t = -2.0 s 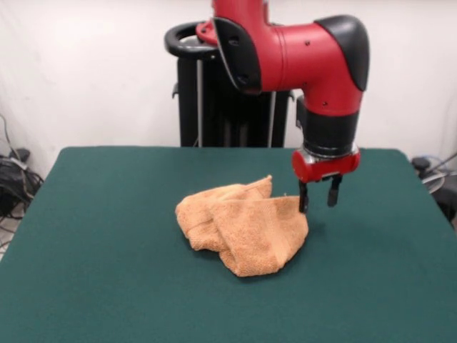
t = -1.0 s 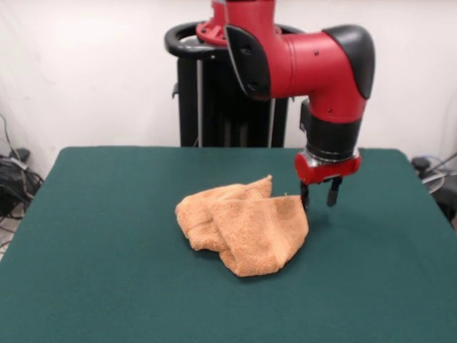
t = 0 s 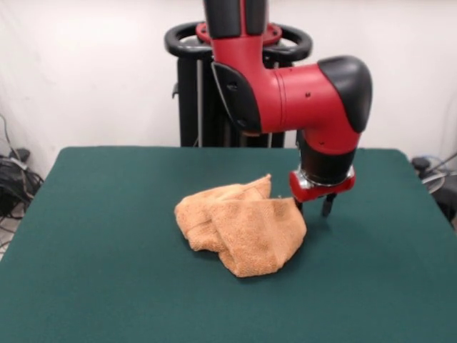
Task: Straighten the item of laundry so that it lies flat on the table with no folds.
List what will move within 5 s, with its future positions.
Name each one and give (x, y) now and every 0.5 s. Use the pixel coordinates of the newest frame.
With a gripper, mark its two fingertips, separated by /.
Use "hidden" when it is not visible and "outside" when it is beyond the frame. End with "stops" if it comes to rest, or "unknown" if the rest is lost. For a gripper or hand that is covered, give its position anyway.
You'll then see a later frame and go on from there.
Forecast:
orange towel: (243, 226) (240, 226) (228, 224) (215, 228) (211, 232) (211, 232) stops
gripper: (323, 211)/(305, 217) (317, 211)/(297, 217) (287, 208)/(266, 212) (279, 214)/(256, 218) (276, 223)/(254, 228) (282, 224)/(259, 229) (279, 214)/(256, 219) (281, 215)/(258, 221) (282, 216)/(258, 221) (285, 218)/(261, 223) (288, 227)/(264, 233)

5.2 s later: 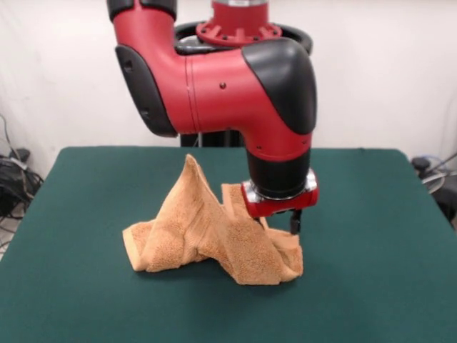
orange towel: (216, 231) (220, 232) (226, 232) (229, 233) (230, 233) (229, 234) (227, 234) (226, 235) (225, 235) (224, 236) (223, 239)
gripper: (299, 231)/(275, 238) (323, 235)/(301, 242) (318, 241)/(316, 241) (316, 252)/(316, 252) (315, 254)/(315, 254) (309, 249)/(309, 249) (319, 250)/(294, 256) (319, 254)/(294, 260) (318, 257)/(293, 263) (313, 269)/(287, 275) (308, 275)/(282, 282)

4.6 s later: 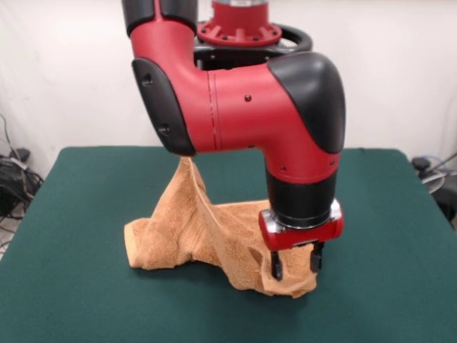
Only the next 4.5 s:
orange towel: (224, 237) (223, 239) (222, 242) (222, 242) (222, 244) (221, 248) (221, 254) (222, 260) (219, 274) (218, 277)
gripper: (312, 269)/(287, 276) (308, 276)/(282, 282) (307, 277)/(281, 284) (307, 277)/(281, 284) (314, 279)/(288, 286) (313, 284)/(287, 290) (315, 289)/(288, 295) (333, 287)/(307, 294) (371, 272)/(348, 280) (365, 274)/(342, 282)

